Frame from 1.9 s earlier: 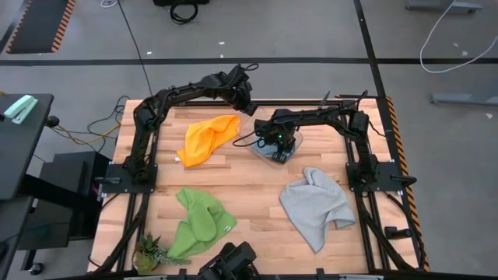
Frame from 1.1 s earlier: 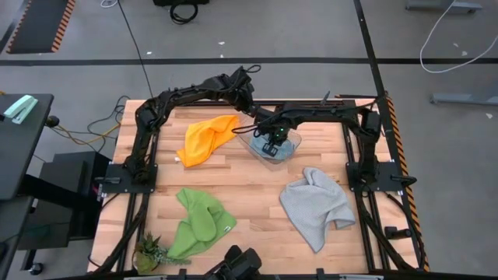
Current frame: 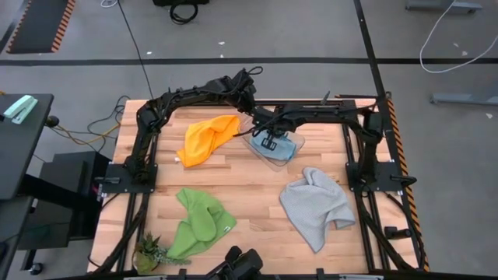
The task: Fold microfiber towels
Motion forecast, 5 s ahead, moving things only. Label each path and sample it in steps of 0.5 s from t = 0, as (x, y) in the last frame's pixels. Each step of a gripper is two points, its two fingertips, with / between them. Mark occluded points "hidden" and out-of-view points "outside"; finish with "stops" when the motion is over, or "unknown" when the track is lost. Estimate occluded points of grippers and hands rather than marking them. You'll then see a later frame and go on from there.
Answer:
clear plastic bin: (272, 138) (272, 137) (272, 135) (272, 135) (272, 135) (272, 136) (273, 137) (275, 138) (278, 138) (283, 135) (283, 135)
robot's left gripper: (255, 112)/(256, 113) (253, 115)/(255, 116) (255, 115)/(256, 115) (257, 114)/(258, 115) (257, 114)/(258, 115) (257, 114)/(259, 115) (259, 113)/(260, 114) (259, 112)/(262, 113) (253, 106)/(258, 108) (249, 101)/(253, 104) (247, 101)/(251, 103)
robot's right gripper: (274, 129)/(274, 129) (281, 140)/(281, 140) (284, 156)/(284, 156) (280, 162)/(280, 162) (279, 151)/(279, 151) (284, 157)/(284, 157) (281, 162)/(281, 162) (284, 158)/(284, 158) (289, 155)/(289, 155) (289, 135)/(289, 135) (291, 131)/(291, 131)

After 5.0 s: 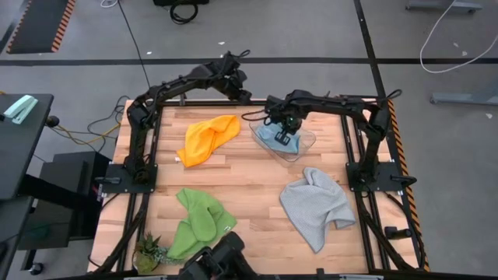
clear plastic bin: (283, 135) (282, 135) (281, 135) (279, 133) (272, 127) (269, 121) (273, 121) stops
light blue towel: (277, 138) (278, 135) (277, 135) (275, 133) (267, 126) (264, 122) (269, 123) stops
robot's left gripper: (247, 101)/(251, 103) (242, 104)/(245, 106) (241, 103)/(244, 105) (241, 101)/(241, 102) (238, 106)/(239, 106) (240, 112)/(240, 112) (248, 121)/(248, 121) stops
robot's right gripper: (291, 131)/(291, 131) (295, 146)/(295, 146) (306, 166)/(306, 166) (302, 159)/(302, 159) (299, 139)/(299, 139) (297, 125)/(297, 125) (302, 116)/(302, 116) (304, 120)/(304, 120) (312, 118)/(312, 118) (298, 140)/(298, 140) (303, 130)/(303, 130)

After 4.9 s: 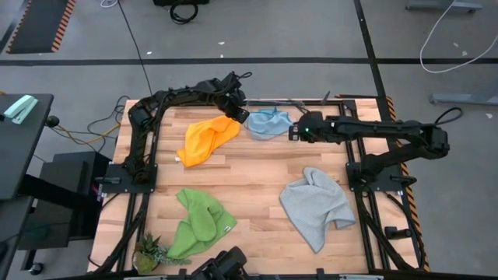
robot's left gripper: (244, 121)/(245, 122) (244, 121)/(245, 121) (221, 117)/(222, 118) (212, 149)/(213, 151) (223, 171)/(224, 172) (219, 176)/(220, 177) (206, 164)/(208, 165) (212, 166)/(213, 167) (216, 169)/(216, 170) (189, 162)/(192, 163) (185, 157)/(188, 157)
robot's right gripper: (301, 133)/(301, 133) (303, 127)/(303, 127) (295, 136)/(295, 135) (292, 161)/(292, 160) (294, 169)/(294, 168) (293, 169)/(293, 168) (291, 168)/(291, 168) (291, 169)/(291, 168) (292, 179)/(292, 178) stops

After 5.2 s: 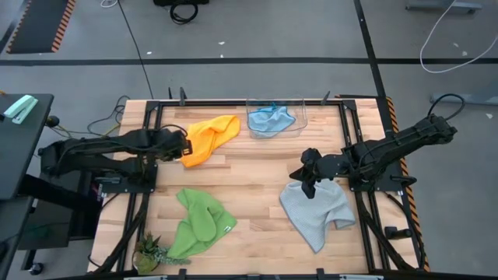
orange towel: (207, 138) (207, 138) (207, 138) (208, 138) (209, 136) (213, 136) (218, 135) (225, 140) (230, 144) (233, 147) (236, 149)
robot's left gripper: (178, 154)/(180, 154) (177, 153)/(181, 151) (179, 160)/(185, 157) (182, 157)/(187, 154) (188, 150)/(188, 149) (196, 153)/(197, 153) (210, 150)/(210, 150) (225, 136)/(225, 137) (233, 132)/(233, 132) (240, 132)/(241, 132) (242, 129)/(242, 129)
robot's right gripper: (289, 176)/(290, 176) (289, 176)/(289, 176) (289, 176)/(289, 176) (289, 176)/(289, 176) (289, 176)/(289, 176) (289, 176)/(289, 176) (289, 176)/(289, 176) (288, 171)/(288, 171) (272, 174)/(273, 172) (254, 167)/(257, 162) (235, 169)/(238, 164)

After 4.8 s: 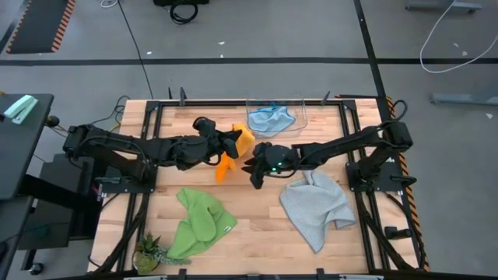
orange towel: (235, 149) (237, 151) (238, 151) (239, 152) (246, 156) (253, 159) (253, 163) (253, 166) (255, 164) (256, 165) (265, 170)
robot's left gripper: (242, 131)/(242, 131) (244, 129)/(244, 129) (245, 129)/(245, 129) (245, 129)/(245, 129) (244, 131)/(245, 132) (241, 141)/(242, 141) (240, 143)/(240, 144) (236, 146)/(239, 149) (229, 143)/(232, 150) (230, 142)/(232, 154) (247, 144)/(250, 155)
robot's right gripper: (242, 168)/(244, 163) (235, 171)/(237, 165) (234, 162)/(237, 159) (240, 168)/(240, 167) (266, 158)/(266, 158) (293, 145)/(293, 145) (289, 149)/(289, 149) (287, 147)/(287, 147) (287, 147)/(287, 147) (287, 145)/(287, 145) (294, 164)/(294, 164)

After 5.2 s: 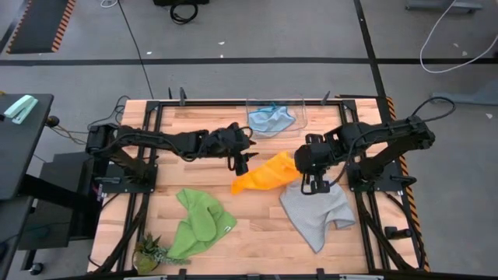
orange towel: (271, 173) (273, 176) (275, 178) (277, 180) (279, 183) (279, 183) (279, 183) (279, 183) (275, 176) (272, 169) (268, 161)
robot's left gripper: (256, 144)/(258, 153) (258, 154)/(260, 160) (271, 161)/(273, 165) (289, 164)/(289, 169) (295, 170)/(295, 175) (300, 177)/(299, 183) (301, 177)/(301, 177) (300, 163)/(300, 163) (280, 143)/(280, 143) (262, 134)/(262, 134) (250, 122)/(250, 122)
robot's right gripper: (304, 171)/(304, 171) (304, 173)/(304, 173) (306, 179)/(306, 179) (319, 182)/(319, 182) (315, 180)/(315, 180) (313, 178)/(313, 178) (312, 178)/(312, 178) (316, 172)/(316, 172) (318, 163)/(318, 163) (307, 157)/(307, 157) (296, 138)/(296, 138)

